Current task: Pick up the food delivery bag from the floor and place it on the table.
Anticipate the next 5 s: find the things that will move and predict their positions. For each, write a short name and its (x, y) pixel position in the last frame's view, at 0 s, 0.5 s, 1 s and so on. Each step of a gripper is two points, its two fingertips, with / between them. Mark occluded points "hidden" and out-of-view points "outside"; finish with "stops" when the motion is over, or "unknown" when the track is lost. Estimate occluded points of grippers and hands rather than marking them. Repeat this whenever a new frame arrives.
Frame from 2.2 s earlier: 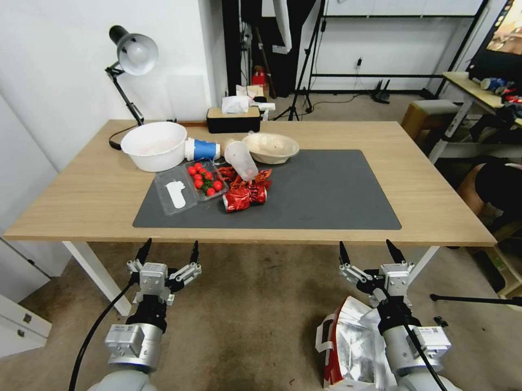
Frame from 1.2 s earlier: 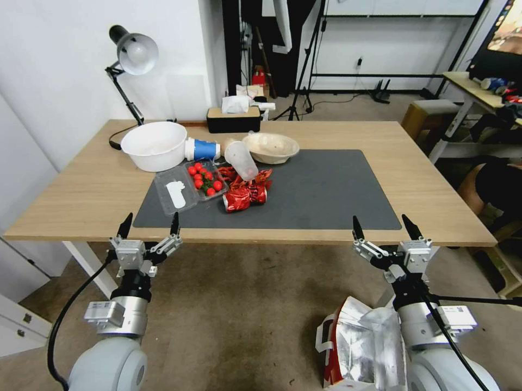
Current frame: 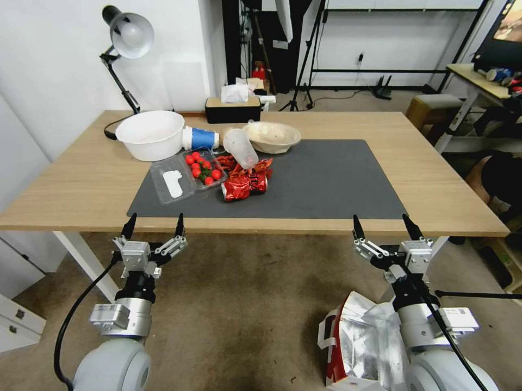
red and white delivery bag: (364, 346) (365, 344) (367, 342) (369, 340) (370, 339) (372, 337) (374, 335) (376, 334) (378, 332) (381, 331) (385, 329)
robot's left gripper: (138, 213)/(182, 214) (137, 214)/(182, 214) (140, 215)/(184, 216) (136, 213)/(181, 214) (137, 216)/(182, 217) (138, 217)/(182, 218) (138, 219)/(183, 219) (141, 219)/(185, 221) stops

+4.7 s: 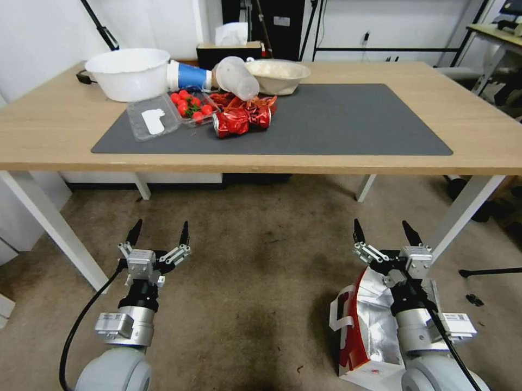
red and white delivery bag: (383, 330) (386, 328) (389, 327) (394, 326) (399, 324) (404, 322) stops
robot's left gripper: (143, 220)/(187, 222) (144, 221)/(188, 223) (145, 220)/(189, 222) (148, 221)/(191, 223) (149, 221)/(192, 223) (150, 219)/(194, 222) (151, 219)/(195, 223) (144, 218)/(189, 220) (136, 223)/(181, 223) (130, 227)/(174, 225) (134, 232)/(176, 230)
robot's right gripper: (404, 222)/(357, 220) (404, 222)/(357, 220) (405, 223)/(358, 221) (406, 223)/(360, 221) (407, 222)/(360, 220) (410, 221)/(362, 219) (408, 223)/(362, 220) (422, 219)/(374, 218) (473, 228)/(420, 228) (495, 250)/(443, 248) (494, 266)/(446, 263)

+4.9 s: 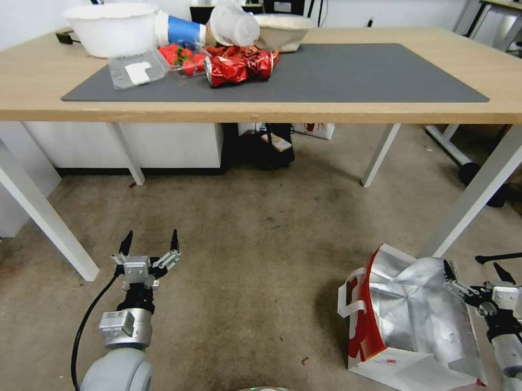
red and white delivery bag: (407, 322) (407, 322) (407, 322) (407, 322) (407, 323) (403, 324) (389, 317) (378, 312) (373, 313) (367, 311) (355, 304)
robot's right gripper: (495, 264)/(446, 261) (486, 270)/(440, 267) (471, 272)/(437, 269) (455, 272)/(443, 271) (449, 275)/(448, 275) (443, 275)/(443, 275) (421, 265)/(421, 265) (403, 248)/(403, 248) (389, 238)/(388, 238) (378, 232)/(378, 232) (362, 212)/(361, 212)

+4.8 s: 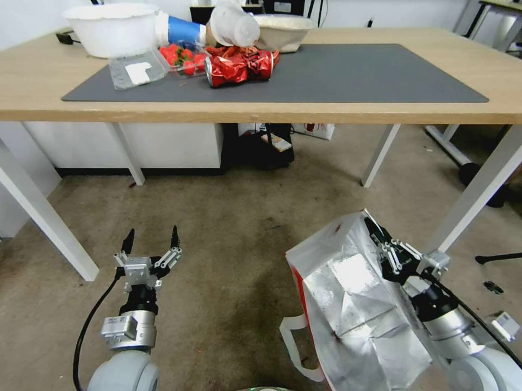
red and white delivery bag: (362, 308) (344, 299) (336, 298) (327, 296) (323, 296) (324, 298) (325, 300) (326, 302) stops
robot's right gripper: (369, 221)/(369, 221) (355, 204)/(355, 205) (355, 188)/(355, 188) (350, 186)/(350, 186) (353, 189)/(353, 189) (354, 194)/(354, 194) (356, 197)/(356, 197) (360, 198)/(360, 198) (361, 201)/(361, 201) (360, 205)/(360, 205) (361, 206)/(361, 207)

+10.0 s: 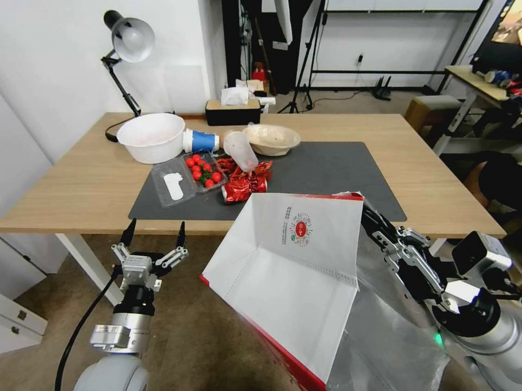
red and white delivery bag: (325, 306) (330, 279) (343, 234) (358, 200) (374, 167) (371, 155) (368, 151) (370, 148) (371, 146) (365, 135) (354, 138)
robot's left gripper: (137, 219)/(184, 222) (137, 218)/(184, 221) (140, 218)/(187, 223) (141, 219)/(187, 224) (144, 221)/(190, 225) (146, 222)/(192, 227) (144, 223)/(190, 227) (147, 223)/(192, 228) stops
robot's right gripper: (359, 209)/(359, 210) (377, 175)/(377, 175) (414, 116)/(414, 116) (432, 67)/(432, 67) (456, 33)/(456, 33) (447, 40)/(447, 40) (439, 67)/(439, 67) (449, 71)/(449, 71) (449, 72)/(449, 72) (446, 75)/(441, 63) (445, 88)/(432, 61)

